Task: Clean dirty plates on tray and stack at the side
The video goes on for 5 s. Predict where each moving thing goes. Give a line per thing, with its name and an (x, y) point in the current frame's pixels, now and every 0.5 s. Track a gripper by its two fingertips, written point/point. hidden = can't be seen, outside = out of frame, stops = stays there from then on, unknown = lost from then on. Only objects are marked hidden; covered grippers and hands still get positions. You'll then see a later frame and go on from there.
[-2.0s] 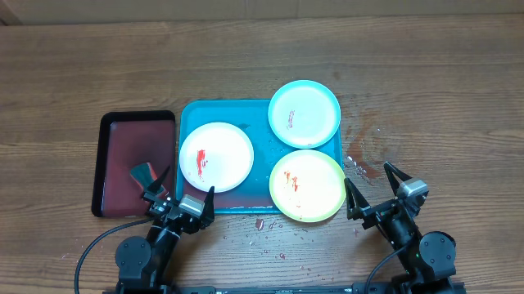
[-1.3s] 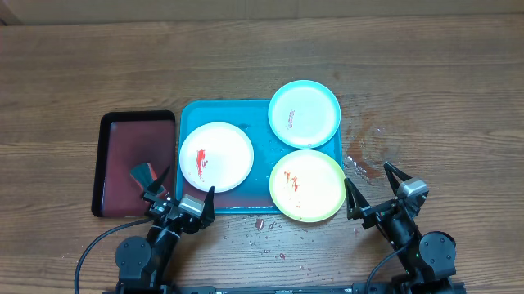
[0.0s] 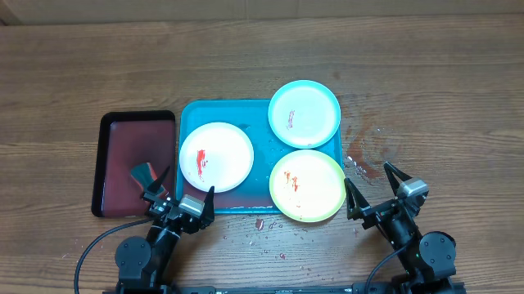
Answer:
robot's left gripper: (170, 167)/(211, 187) (169, 168)/(211, 185) (147, 179)/(198, 196) (129, 154)/(185, 170) (153, 127)/(200, 132) (139, 128)/(177, 123) (99, 133)/(139, 122) (101, 140)/(134, 129) (121, 164)/(147, 155) (139, 174)/(155, 169) (146, 182)/(155, 178)
robot's right gripper: (347, 180)/(385, 165) (348, 180)/(386, 165) (362, 168)/(407, 150) (359, 134)/(406, 118) (331, 98)/(369, 92) (271, 120)/(297, 123) (252, 147)/(270, 147) (253, 148)/(261, 148) (255, 151)/(255, 151) stops

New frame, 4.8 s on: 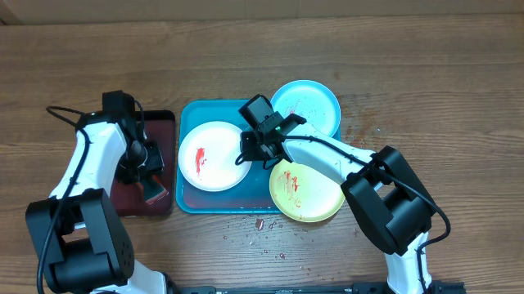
green and red sponge: (149, 183) (149, 183) (149, 183) (149, 184) (151, 185) (153, 142) (197, 143) (213, 154) (213, 159) (205, 157) (215, 161)
robot's left gripper: (142, 178)/(157, 173) (143, 184)/(152, 181) (140, 182)/(147, 179) (144, 184)/(149, 182) (148, 186)/(148, 185) (151, 140)/(151, 140) (200, 141)/(201, 141) (202, 167)/(202, 167) (213, 144)/(214, 144) (196, 168)/(196, 168) (229, 151)/(230, 151)

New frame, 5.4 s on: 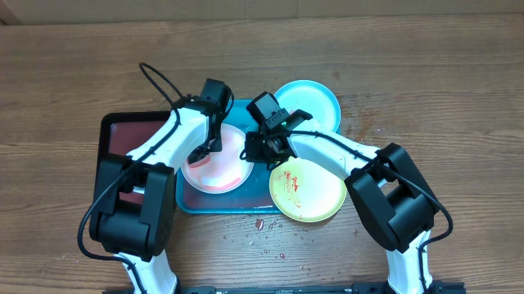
white plate: (217, 158) (220, 160) (221, 160) (221, 159) (221, 157) (222, 156) (223, 155) (229, 157) (231, 156) (247, 138) (254, 115)
green and red sponge: (202, 149) (234, 163) (217, 164) (206, 164) (216, 157) (226, 151) (229, 143) (202, 130) (176, 122) (161, 143) (181, 152)
robot's left gripper: (192, 148)/(192, 148) (235, 164)/(236, 164) (210, 142)/(211, 142) (215, 168)/(215, 168) (222, 139)/(222, 139) (205, 172)/(205, 172) (229, 141)/(229, 141) (194, 107)/(194, 107) (173, 115)/(173, 115) (158, 139)/(158, 139) (181, 149)/(181, 149)
robot's right gripper: (258, 157)/(259, 157) (261, 157)/(261, 157) (262, 156)/(262, 156) (261, 156)/(262, 157) (262, 156)/(262, 156) (261, 156)/(262, 156) (262, 156)/(262, 156) (263, 156)/(263, 156) (271, 153)/(271, 153) (290, 140)/(290, 140) (298, 122)/(298, 122)

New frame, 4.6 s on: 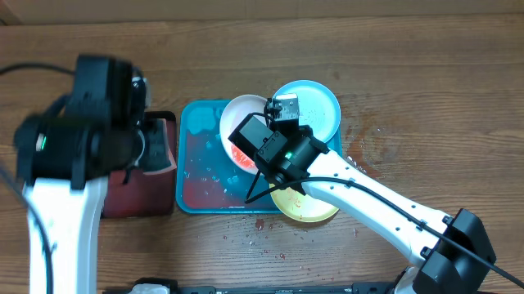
white plate: (252, 134) (254, 111) (259, 93) (258, 94) (309, 99) (362, 120) (387, 141) (384, 145) stops
green and red sponge: (159, 147) (187, 154) (197, 155) stops
robot's left gripper: (154, 147)/(154, 147) (186, 152)/(187, 152) (196, 153)/(197, 153) stops
robot's right gripper: (294, 136)/(294, 136) (294, 121)/(294, 121) (296, 112)/(296, 112) (295, 112)/(296, 112) (322, 115)/(322, 115) (415, 145)/(415, 145) (418, 160)/(422, 164) (403, 158)/(417, 171) (371, 158)/(390, 169) (347, 161)/(370, 168) (347, 176)/(365, 181)

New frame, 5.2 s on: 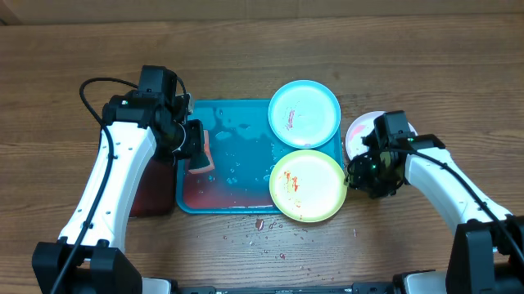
yellow plate: (308, 185) (308, 185) (305, 188) (275, 182) (243, 169) (241, 169) (239, 165) stops
green and red sponge: (200, 153) (200, 153) (200, 153) (200, 152) (200, 152) (202, 154) (209, 156) (216, 158) (222, 163) (233, 161) (244, 160)
robot's left gripper: (197, 150)/(197, 150) (197, 150)/(197, 150) (197, 150)/(197, 150) (197, 149)/(198, 149) (197, 149)/(198, 149) (198, 148)/(198, 148) (210, 159)/(210, 159) (212, 154)/(212, 154) (231, 176)/(231, 176) (223, 152)/(223, 152) (244, 171)/(244, 171)
robot's right gripper: (348, 182)/(363, 186) (348, 186)/(352, 187) (345, 188)/(346, 188) (304, 182)/(304, 182) (282, 177)/(285, 178) (277, 161)/(283, 162) (279, 166)/(279, 166) (278, 169)/(278, 169) (277, 173)/(277, 173) stops

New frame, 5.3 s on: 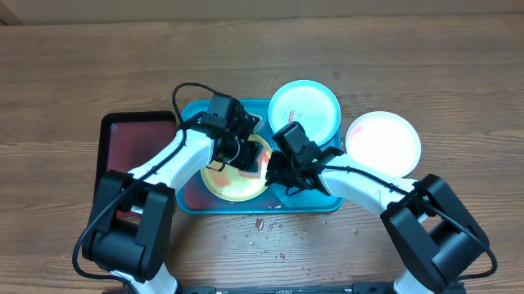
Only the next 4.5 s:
yellow plate: (237, 166) (231, 176) (234, 169) (243, 173) (274, 161) (276, 148) (268, 136) (268, 132) (289, 138) (368, 120)
green and red sponge: (251, 158) (220, 166) (237, 170) (210, 142) (202, 140) stops
robot's left gripper: (250, 156)/(250, 156) (212, 171)/(212, 171) (246, 176)/(246, 176) (204, 129)/(204, 129) stops
robot's right gripper: (276, 173)/(276, 173) (272, 176)/(272, 176) (273, 175)/(273, 175) (282, 179)/(282, 179) (316, 160)/(316, 160) (311, 151)/(311, 151) (305, 146)/(305, 146) (306, 144)/(306, 144) (326, 151)/(326, 151) (407, 133)/(407, 133)

